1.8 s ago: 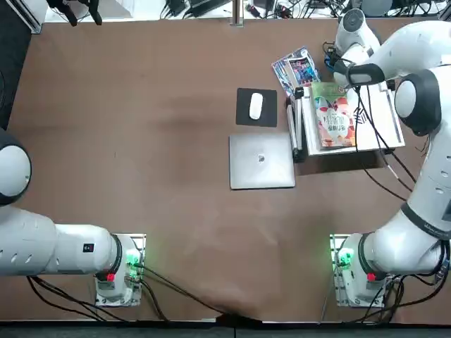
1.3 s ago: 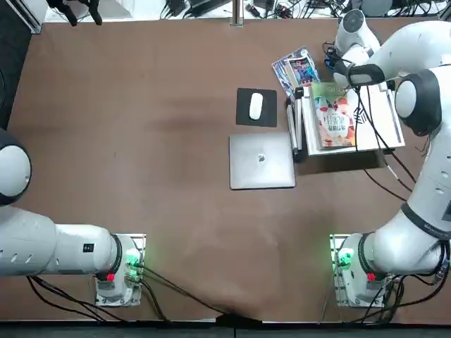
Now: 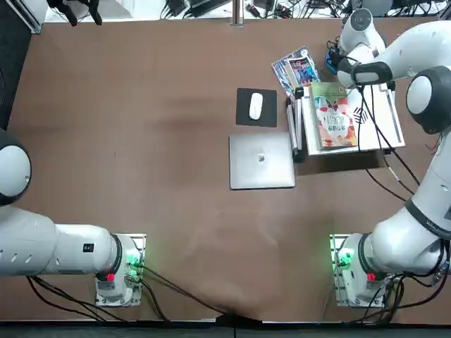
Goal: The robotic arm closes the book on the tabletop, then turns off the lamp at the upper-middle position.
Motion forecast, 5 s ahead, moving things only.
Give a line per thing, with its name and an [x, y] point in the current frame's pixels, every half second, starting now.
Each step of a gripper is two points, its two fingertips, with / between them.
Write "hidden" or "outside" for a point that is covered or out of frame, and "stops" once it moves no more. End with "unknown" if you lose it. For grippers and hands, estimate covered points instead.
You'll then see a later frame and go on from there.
right gripper: [341, 64]/[345, 64] [337, 63]/[341, 63] [334, 54]/[339, 54] [334, 46]/[344, 46] [338, 44]/[352, 43] [341, 42]/[360, 40] [364, 29]/[390, 31] [384, 27]/[410, 28] [387, 27]/[413, 28] [385, 26]/[411, 27] [383, 26]/[409, 27]

